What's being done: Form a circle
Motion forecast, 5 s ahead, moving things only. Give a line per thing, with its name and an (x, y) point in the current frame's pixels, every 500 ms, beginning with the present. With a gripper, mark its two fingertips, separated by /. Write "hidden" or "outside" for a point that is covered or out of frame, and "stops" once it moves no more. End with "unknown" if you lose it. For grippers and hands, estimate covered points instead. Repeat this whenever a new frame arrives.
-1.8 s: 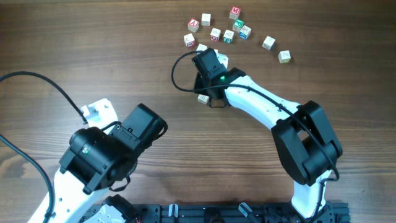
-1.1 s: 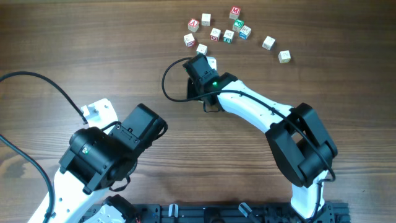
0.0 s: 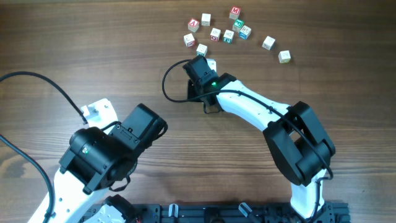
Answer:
robot's right gripper: (196, 91)/(197, 91) (196, 91)/(197, 91) (197, 91)/(197, 91) (197, 91)/(197, 91) (199, 85)/(199, 85) (235, 81)/(235, 81) (227, 85)/(227, 85) (222, 86)/(222, 86) stops

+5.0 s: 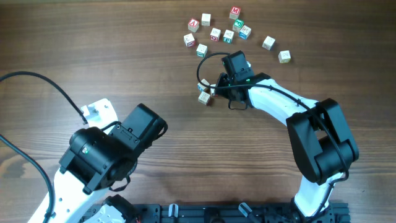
robot's right gripper: (221, 88)/(222, 89) (222, 89)/(222, 89) (220, 90)/(220, 90) (221, 87)/(221, 87) (220, 84)/(220, 84) (220, 84)/(220, 84) (227, 89)/(227, 89) (209, 109)/(209, 109) (204, 104)/(204, 105) stops

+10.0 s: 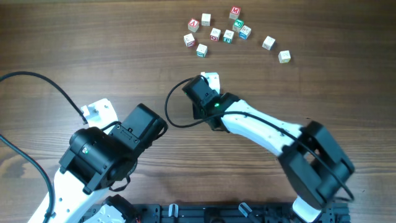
robot's left gripper: (96, 148)/(133, 130) (96, 148)/(133, 130) (96, 148)/(133, 130) (96, 148)/(133, 130) (96, 148)/(133, 130) (96, 148)/(133, 130) (96, 148)/(133, 130) (96, 148)/(133, 130) (84, 142)/(124, 127) (94, 120)/(123, 105) (83, 127)/(113, 114)
robot's right gripper: (205, 103)/(205, 103) (245, 75)/(245, 75) (261, 69)/(268, 71) (284, 81)/(313, 89) (305, 112)/(346, 118) (348, 91)/(392, 106) (303, 107)/(337, 110) (295, 111)/(327, 114) stops

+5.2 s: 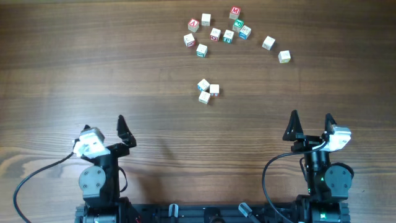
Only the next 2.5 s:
robot's left gripper: (89, 125)/(120, 116) (95, 122)/(127, 117) (95, 122)/(128, 117) (95, 122)/(128, 117) (98, 121)/(131, 117) (101, 121)/(134, 118)

